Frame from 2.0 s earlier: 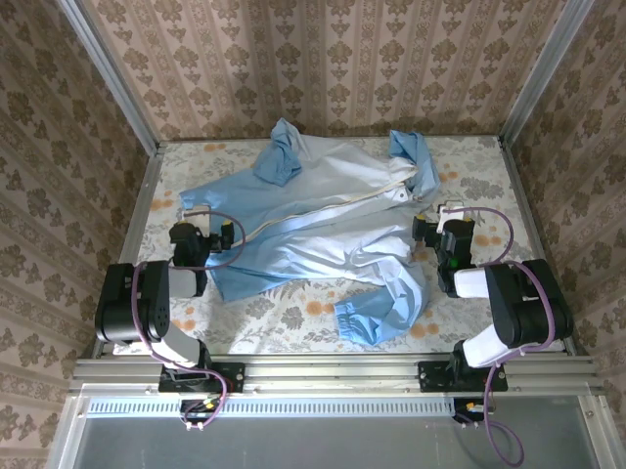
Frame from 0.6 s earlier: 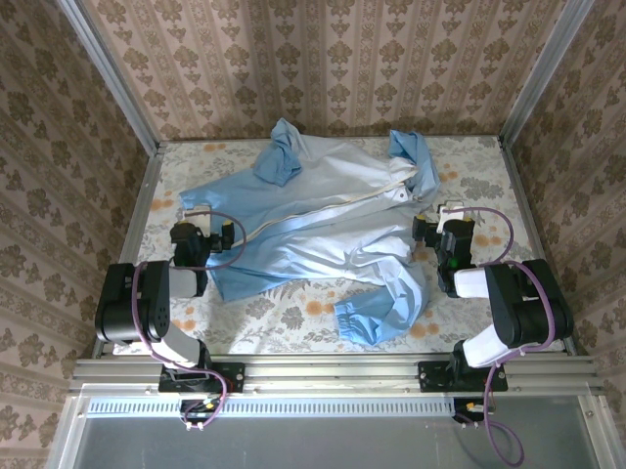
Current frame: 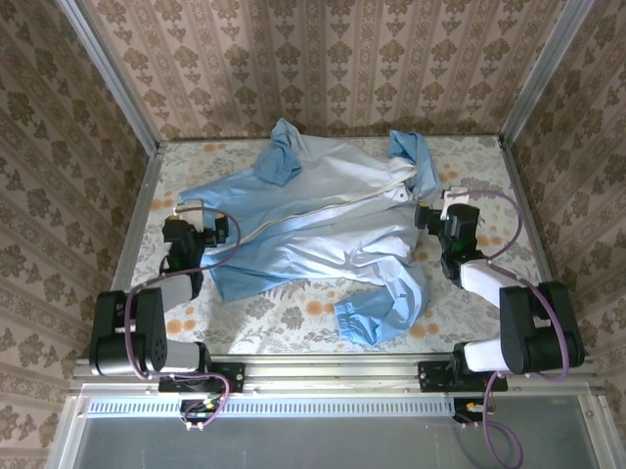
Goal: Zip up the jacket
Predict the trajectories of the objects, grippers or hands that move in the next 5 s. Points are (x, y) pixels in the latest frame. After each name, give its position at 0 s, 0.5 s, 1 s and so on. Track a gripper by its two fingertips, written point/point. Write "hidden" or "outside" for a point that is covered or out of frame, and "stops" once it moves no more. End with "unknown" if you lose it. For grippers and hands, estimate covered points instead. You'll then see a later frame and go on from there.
blue and white jacket: (325, 223) (325, 223) (326, 224) (327, 225) (326, 228) (323, 231) (320, 233) (313, 231) (307, 230) stops
robot's left gripper: (184, 216)/(218, 215) (193, 211)/(213, 204) (221, 242)/(235, 236) (244, 274)/(259, 270) (289, 288)/(304, 286) (276, 251)/(292, 249) (264, 230)/(276, 226) (226, 245)/(236, 238) (217, 249)/(228, 242) (244, 280)/(256, 277) (263, 297)/(273, 293)
robot's right gripper: (425, 205)/(461, 207) (374, 208)/(403, 206) (362, 238)/(372, 238) (368, 214)/(376, 215) (342, 203)/(350, 203) (363, 210)/(377, 208) (365, 230)/(378, 230) (360, 198)/(371, 198) (366, 202)/(379, 201) (345, 260)/(357, 257) (341, 248)/(352, 246)

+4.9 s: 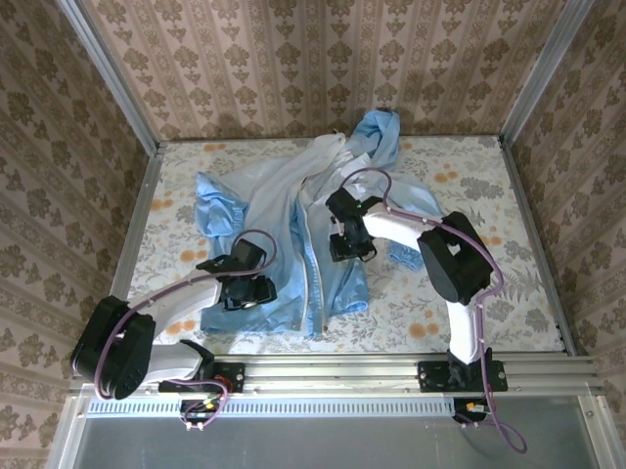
robot's left gripper: (259, 299)/(270, 296) (269, 288)/(280, 284) (267, 282)/(282, 278) (274, 314)/(287, 312) (282, 310)/(293, 306) (283, 309)/(293, 305) (284, 308)/(294, 304) (272, 310)/(286, 306) (276, 300)/(289, 295) (296, 293)/(306, 289) (297, 287)/(306, 283)
robot's right gripper: (340, 257)/(351, 254) (353, 232)/(364, 230) (349, 225)/(362, 222) (323, 279)/(333, 276) (316, 285)/(325, 283) (313, 291)/(327, 289) (311, 285)/(311, 285) (310, 278)/(310, 278) (313, 267)/(313, 267) (313, 262)/(313, 262) (308, 261)/(308, 261)

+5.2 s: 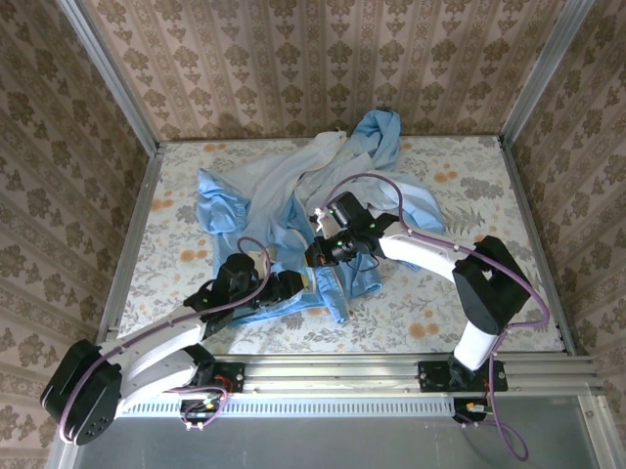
robot's left gripper: (298, 286)/(306, 282) (300, 285)/(307, 281) (302, 287)/(308, 284) (305, 287)/(307, 286) (302, 285)/(302, 285) (297, 288)/(297, 288) (289, 288)/(289, 288) (271, 294)/(271, 294) (269, 299)/(269, 299) stops
robot's right gripper: (306, 262)/(306, 262) (305, 263)/(305, 263) (305, 263)/(305, 263) (305, 264)/(305, 264) (309, 255)/(322, 255) (342, 284)/(358, 286) (321, 296)/(335, 296) (289, 308)/(303, 305) (308, 305)/(324, 301) (314, 328)/(330, 320) (310, 332)/(327, 323)

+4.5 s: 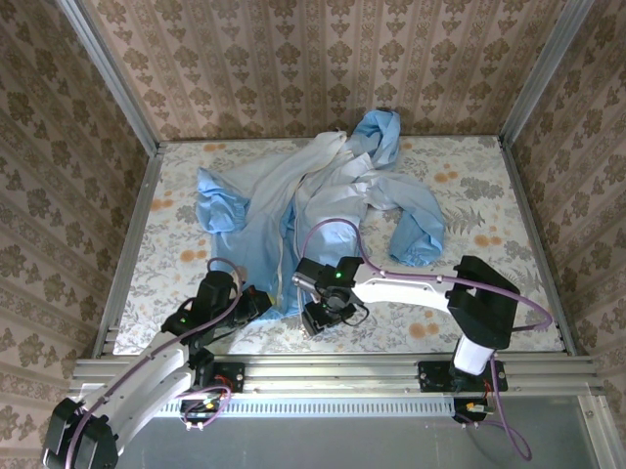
robot's left gripper: (271, 301)/(271, 301) (272, 302)/(272, 302) (272, 303)/(272, 303) (282, 305)/(282, 305) (305, 298)/(305, 298) (307, 295)/(307, 295) (302, 292)/(302, 292) (304, 295)/(304, 295) (303, 294)/(303, 294) (297, 286)/(297, 286) (295, 277)/(295, 277)
robot's right gripper: (314, 328)/(331, 320) (310, 332)/(327, 323) (317, 329)/(325, 325) (337, 303)/(337, 303) (339, 286)/(339, 286) (325, 301)/(331, 298) (325, 304)/(336, 292) (327, 314)/(338, 299) (319, 308)/(322, 304) (323, 296)/(323, 296) (324, 274)/(324, 274)

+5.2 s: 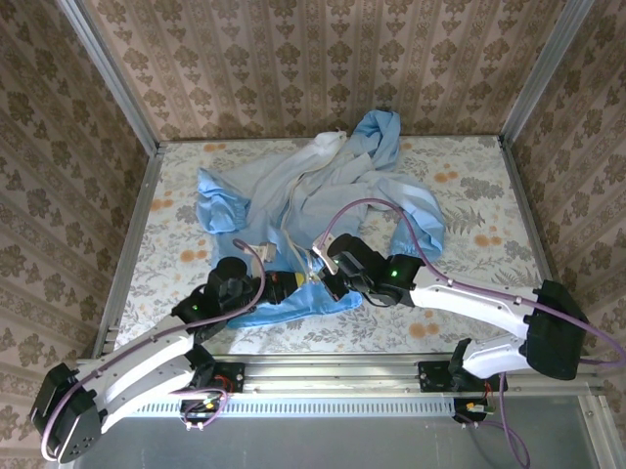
robot's left gripper: (301, 277)/(301, 277) (300, 269)/(300, 269) (297, 270)/(297, 270) (294, 269)/(294, 269) (295, 271)/(295, 271) (291, 273)/(291, 273) (303, 288)/(303, 288) (302, 295)/(302, 295) (302, 298)/(302, 298) (295, 288)/(295, 288) (284, 269)/(284, 269)
robot's right gripper: (323, 272)/(323, 272) (321, 270)/(321, 270) (318, 268)/(318, 268) (315, 268)/(315, 268) (312, 265)/(312, 265) (320, 272)/(320, 272) (321, 286)/(322, 286) (313, 299)/(321, 296) (307, 312)/(317, 308) (311, 300)/(311, 300) (316, 276)/(316, 276)

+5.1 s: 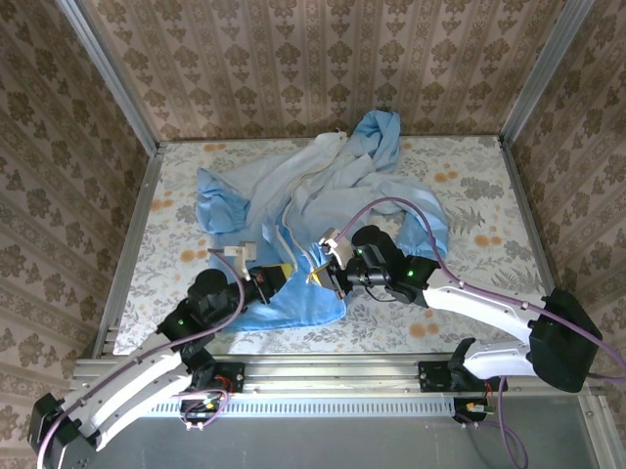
robot's left gripper: (289, 267)/(289, 267) (297, 264)/(297, 264) (296, 264)/(296, 264) (296, 263)/(296, 263) (297, 266)/(297, 266) (299, 269)/(299, 269) (299, 273)/(299, 273) (302, 283)/(302, 283) (294, 283)/(301, 287) (288, 278)/(298, 279) (286, 272)/(294, 270)

